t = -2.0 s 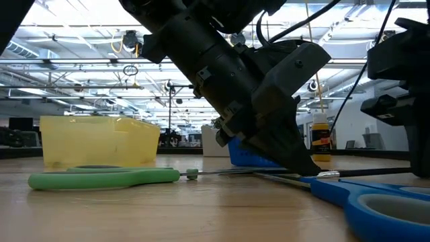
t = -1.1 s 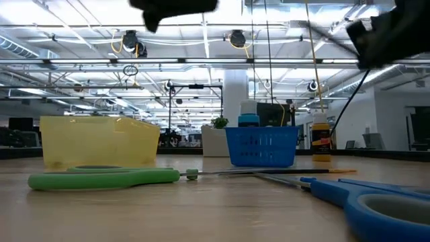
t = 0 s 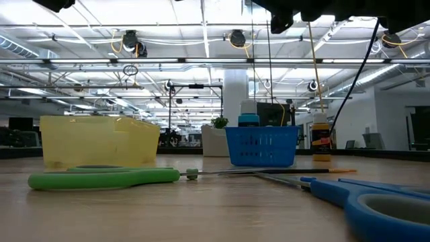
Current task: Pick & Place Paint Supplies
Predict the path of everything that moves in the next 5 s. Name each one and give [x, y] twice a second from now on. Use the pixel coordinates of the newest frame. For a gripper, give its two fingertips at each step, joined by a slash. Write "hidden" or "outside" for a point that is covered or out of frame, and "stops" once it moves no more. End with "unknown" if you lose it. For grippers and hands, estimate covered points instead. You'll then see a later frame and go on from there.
black paintbrush with silver ferrule: hidden hidden [154, 52] [121, 115] [95, 108] [68, 100] [68, 102] [102, 100] [78, 109] hidden hidden
yellow plastic bin: [99, 143] [99, 143] [96, 143] [83, 143] [81, 143] [79, 143] [73, 142] stops
robot's left gripper: outside outside [158, 22]/[159, 22] [132, 108]/[133, 108] [156, 56]/[157, 55] [100, 58]/[101, 57] [87, 80]/[88, 80] [121, 78]/[123, 78] [103, 88]/[110, 83] [120, 77]/[129, 73] [127, 73]/[138, 66]
robot's right gripper: outside outside/[237, 0] [247, 0]/[242, 12] [247, 6]/[243, 17] [247, 10]/[243, 20] [249, 19]/[245, 28] [248, 15]/[244, 25] [249, 16]/[244, 26] [249, 19]/[245, 29] [250, 20]/[246, 31] [328, 110]/[310, 111]

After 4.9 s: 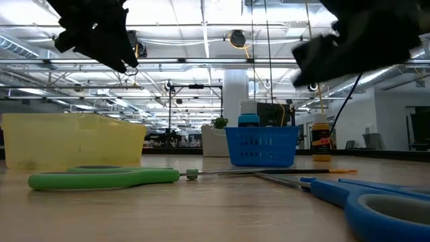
thin paintbrush with orange tip: [290, 171] [290, 171] [290, 171] [284, 170] [279, 168] [279, 168] [277, 167] [216, 73] [116, 66] [99, 80] hidden
robot's left gripper: [128, 72]/[138, 66] [160, 65]/[169, 55] [189, 67]/[196, 56] [192, 73]/[198, 61] [222, 147]/[226, 146] [223, 167]/[229, 168] [221, 174]/[221, 174] [181, 74]/[181, 74] [67, 62]/[67, 62] [63, 78]/[64, 77] [54, 87]/[63, 84]
robot's right gripper: [308, 81]/[291, 86] [341, 156]/[339, 155] [344, 166]/[344, 166] [346, 187]/[346, 186] [348, 188]/[348, 188] [348, 189]/[348, 189] [346, 187]/[346, 187] [341, 109]/[341, 109] [351, 80]/[351, 80] [341, 72]/[341, 72] [341, 70]/[341, 70]

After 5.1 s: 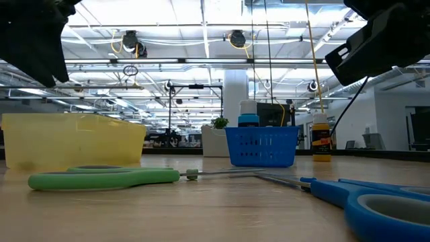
green scissors: [124, 177] [124, 177] [124, 177] [125, 177] [126, 177] [128, 177] [131, 177] [142, 177] [157, 177] [165, 177] [171, 177]
blue plastic basket: [262, 147] [262, 147] [262, 147] [262, 147] [262, 147] [253, 147] stops
teal paint bottle: [249, 132] [249, 132] [249, 132] [249, 132] [249, 132] [241, 132] stops
robot's left gripper: [54, 87]/[66, 83] [87, 74]/[99, 61] [144, 38]/[129, 9] [97, 186]/[97, 186] [94, 218]/[94, 219] [109, 213]/[109, 213] [115, 210]/[114, 211] [130, 202]/[129, 203] [148, 192]/[147, 192] [150, 190]/[150, 190] [163, 184]/[162, 184]
robot's right gripper: [341, 70]/[341, 70] [343, 12]/[343, 12] outside [325, 5]/[325, 5] [330, 48]/[316, 56] [269, 161]/[256, 155] [270, 168]/[258, 161] [303, 111]/[293, 112] [304, 135]/[305, 134] [288, 135]/[288, 135] [279, 132]/[280, 132]

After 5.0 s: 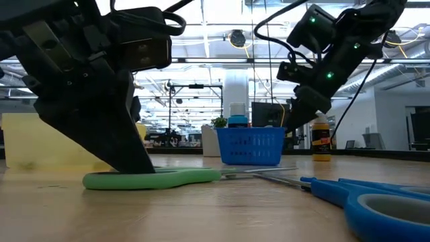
green scissors: [170, 177] [178, 176] [184, 175] [204, 173] [207, 173] [206, 174] [205, 174] [202, 170] [200, 169] stops
robot's left gripper: [162, 184]/[161, 184] [178, 177]/[179, 176] [186, 172]/[186, 172] [200, 178]/[201, 178] [202, 177]/[202, 177] [201, 166]/[201, 165] [201, 166]/[201, 165] [211, 124]/[211, 121] [181, 54]/[177, 48] [182, 122]/[168, 122] [175, 160]/[166, 176]
robot's right gripper: [280, 132]/[280, 132] [272, 128]/[272, 128] [285, 86]/[285, 86] [321, 143]/[321, 143] [319, 182]/[319, 182] [322, 173]/[322, 173] [301, 176]/[301, 176] [306, 190]/[306, 190] stops

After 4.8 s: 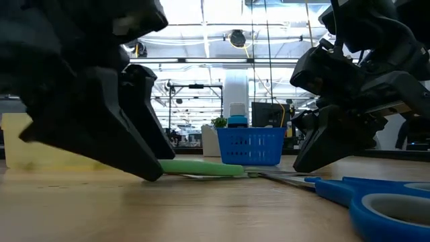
green scissors: [199, 169] [196, 169] [192, 162] [188, 155] hidden [212, 40] [222, 108] [225, 120] [226, 126] hidden hidden
robot's left gripper: [178, 159]/[166, 176] [173, 166]/[168, 176] [159, 191]/[155, 195] [166, 115]/[163, 114] outside [203, 43]/[203, 43] [219, 108]/[220, 108] [223, 118]/[223, 119] [220, 113]/[225, 115] [198, 56]/[203, 48] outside
robot's right gripper: [306, 190]/[306, 190] [305, 189]/[305, 189] [305, 189]/[305, 189] [298, 131]/[298, 131] outside outside outside outside outside outside outside

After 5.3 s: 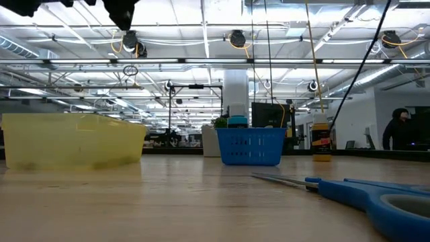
blue scissors: [378, 200] [378, 200] [379, 200] [374, 204] [361, 215] [359, 216] [354, 210] [349, 199] [353, 194] [357, 190] [359, 187]
robot's left gripper: outside outside outside outside outside [160, 0]/outside [161, 0]/outside [164, 10]/outside [188, 28]/outside [163, 10]/outside outside
robot's right gripper: outside [360, 8]/[360, 8] outside outside outside outside outside outside outside [379, 105]/[379, 105] [368, 107]/[368, 107]

